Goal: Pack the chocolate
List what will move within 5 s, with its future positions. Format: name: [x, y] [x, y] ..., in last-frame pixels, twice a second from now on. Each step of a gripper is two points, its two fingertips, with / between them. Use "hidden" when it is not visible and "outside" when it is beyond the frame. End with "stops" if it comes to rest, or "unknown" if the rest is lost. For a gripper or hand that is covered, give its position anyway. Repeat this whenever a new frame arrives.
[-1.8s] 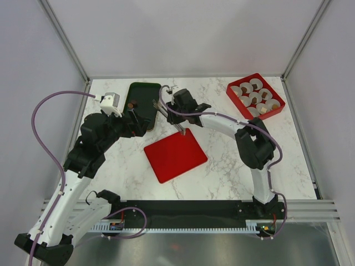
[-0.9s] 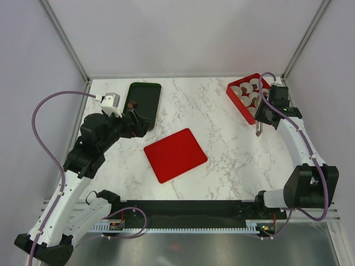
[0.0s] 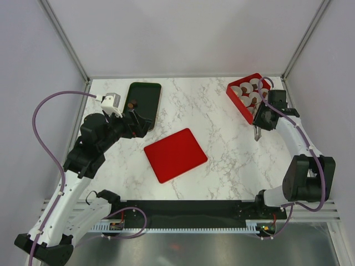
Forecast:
metal tongs: [257, 125] [257, 118] [258, 111] [229, 109] [214, 114] [206, 115] stops
robot's left gripper: [133, 119]/[151, 120] [133, 119]/[151, 120] [133, 119]/[151, 120] [133, 119]/[151, 120] [133, 119]/[151, 120] [134, 119]/[151, 120] [133, 119]/[151, 119] [151, 125]/[166, 127] [181, 158]/[192, 164] [184, 165]/[190, 170] [190, 169]/[190, 169]
robot's right gripper: [253, 124]/[260, 127] [252, 124]/[260, 127] [253, 119]/[261, 122] [223, 112]/[231, 112] [208, 117]/[216, 117] [202, 119]/[211, 119] [198, 117]/[213, 117] [208, 108]/[227, 109] [228, 114]/[248, 117] stops

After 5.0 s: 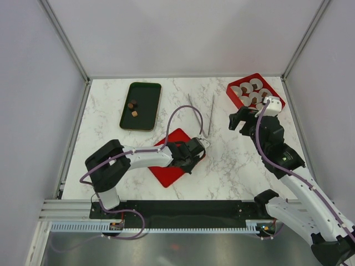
red square lid: [173, 158] [174, 152] [175, 146] [174, 146] [171, 146] [169, 146] [166, 146] [169, 146] [196, 100] [197, 90] [192, 90]
robot's left gripper: [190, 169]/[190, 169] [193, 139]/[193, 139] [186, 128]/[186, 128] [183, 141]/[183, 141] [185, 145]/[185, 145] [187, 146]/[187, 146] [184, 146]/[184, 146] [163, 104]/[171, 103] [154, 84]/[164, 83] [166, 102]/[172, 102] [177, 92]/[177, 93]
robot's right gripper: [231, 115]/[250, 118] [219, 116]/[237, 117] [205, 125]/[217, 118] [202, 129]/[209, 106] [201, 132]/[202, 109] [187, 149]/[182, 130] [185, 144]/[184, 141] [190, 146]/[190, 143] [214, 105]/[215, 103] [215, 102]/[215, 101] [211, 97]/[211, 96]

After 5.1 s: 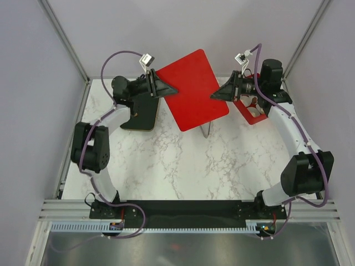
red square lid: [192, 90] [206, 82] [223, 79] [228, 83] [231, 81] [230, 80] [247, 66] [252, 79] [253, 84] [255, 84] [255, 87]
robot's left gripper: [180, 91]/[179, 91] [192, 82]/[192, 81] [210, 77]/[210, 77] [216, 80]/[216, 79] [218, 78]/[218, 77] [217, 83]/[217, 80] [205, 104]/[207, 98] [203, 108]/[207, 103] [196, 127]/[203, 123] [191, 130]/[200, 127] [191, 130]/[199, 127]
robot's right gripper: [211, 96]/[211, 96] [240, 71]/[243, 77] [257, 76]/[260, 87] [251, 90]/[256, 102] [248, 97]/[249, 103] [247, 93]/[247, 94] [265, 76]/[265, 77] [269, 87]/[269, 88] [270, 91]/[270, 92] [269, 92]/[269, 93] [271, 95]/[271, 96]

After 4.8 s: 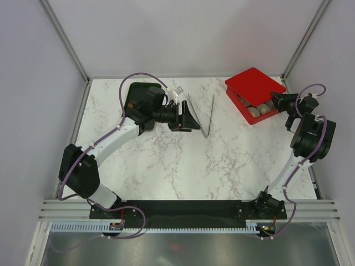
red square lid: [255, 86] [256, 89] [257, 91] [258, 93] [259, 96] [260, 98] [262, 100] [264, 102] stops
red box with paper cups: [256, 99] [256, 99] [256, 99] [256, 99] [257, 101] [259, 102] [261, 104] [263, 107] stops
robot's right gripper: [271, 93]/[271, 95] [271, 98]/[271, 99] [272, 102]/[272, 103] [273, 103]/[273, 105] [275, 106]/[274, 109] [281, 107]/[281, 112] [283, 109]/[284, 115] [284, 110]/[286, 117] [285, 112]/[286, 118] [287, 115]/[290, 122] [286, 112]/[289, 121]

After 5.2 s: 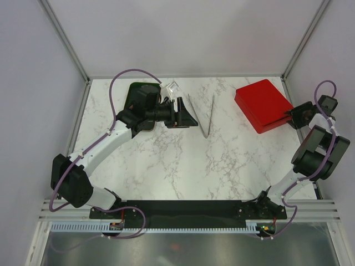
robot's right gripper: [285, 113]/[288, 121] [284, 115]/[286, 122] [286, 116]/[287, 117] [286, 116]/[288, 120] [286, 116]/[287, 118] [285, 115]/[289, 123] [282, 114]/[287, 123] [281, 115]/[283, 121] [283, 121]/[283, 121] [283, 117]/[286, 124] [271, 109]/[271, 109]

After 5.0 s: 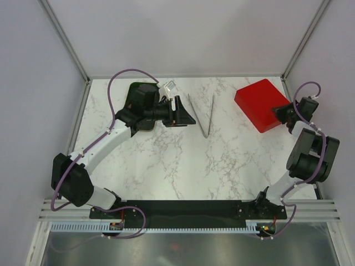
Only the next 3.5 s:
robot's left gripper: [187, 124]/[195, 122] [187, 124]/[195, 122] [187, 124]/[195, 122] [187, 124]/[195, 122] [186, 124]/[195, 122] [186, 124]/[195, 122] [175, 111]/[188, 113] [171, 108]/[184, 112]
robot's right gripper: [273, 110]/[273, 110] [266, 105]/[266, 105] [261, 100]/[261, 100] [265, 94]/[265, 94] [269, 88]/[269, 88] [266, 85]/[266, 85] [254, 82]/[267, 90] [250, 104]/[264, 112]

